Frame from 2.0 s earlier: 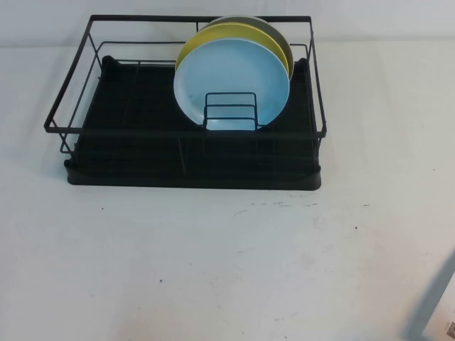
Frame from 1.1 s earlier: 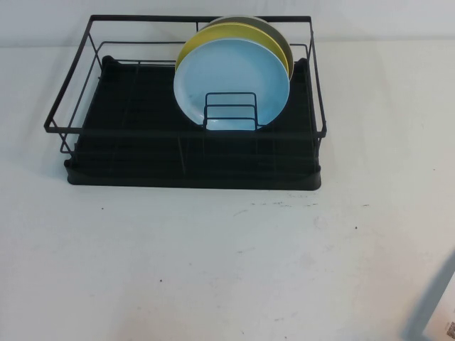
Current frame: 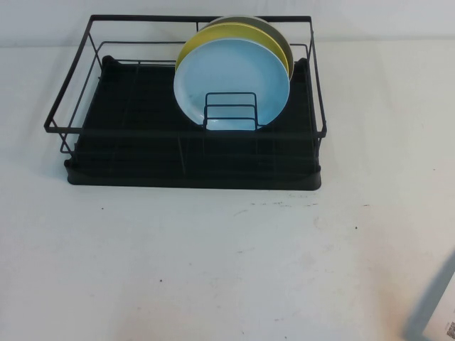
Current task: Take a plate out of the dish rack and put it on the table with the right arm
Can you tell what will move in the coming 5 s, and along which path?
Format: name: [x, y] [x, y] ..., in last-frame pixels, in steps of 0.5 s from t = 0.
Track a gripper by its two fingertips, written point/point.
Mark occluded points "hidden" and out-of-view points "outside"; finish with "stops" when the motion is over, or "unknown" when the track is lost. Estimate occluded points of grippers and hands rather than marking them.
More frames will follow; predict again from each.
robot's right gripper: outside outside outside [335, 91]/[335, 91] [280, 73]/[286, 65] [262, 68]/[273, 50] [263, 63]/[274, 45] [259, 69]/[269, 52] [257, 63]/[267, 46] [258, 57]/[267, 42] [259, 59]/[268, 45]

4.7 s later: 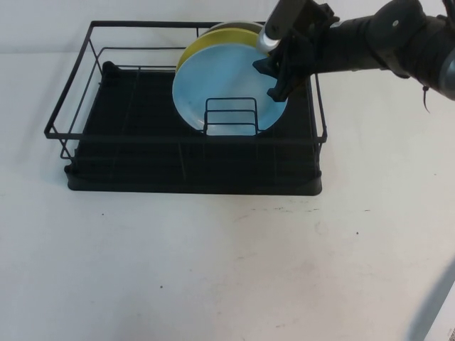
light blue plate: [230, 92] [230, 92] [230, 91] [227, 85] [236, 99] [256, 130] [275, 160] [253, 207] [220, 226] [223, 230] [225, 234]
robot's right gripper: [258, 63]/[266, 49] [260, 61]/[268, 47] [259, 68]/[269, 55] [259, 65]/[262, 61] [263, 7]/[266, 2] [315, 26]/[320, 22] [333, 139]/[339, 136] [307, 202]/[312, 203] [266, 224]/[271, 225] [266, 231]/[271, 232] [270, 239]/[283, 241]

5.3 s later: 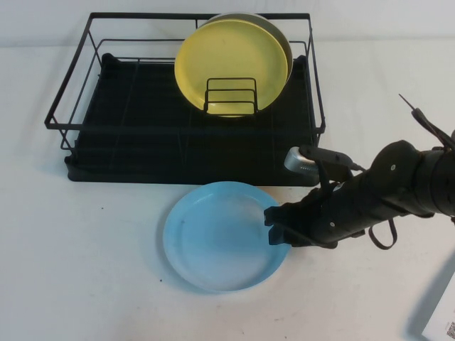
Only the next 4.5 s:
robot's right gripper: [270, 239]/[288, 241] [297, 228]/[298, 228] [363, 266]/[363, 266] [431, 239]/[431, 239] outside outside outside stops

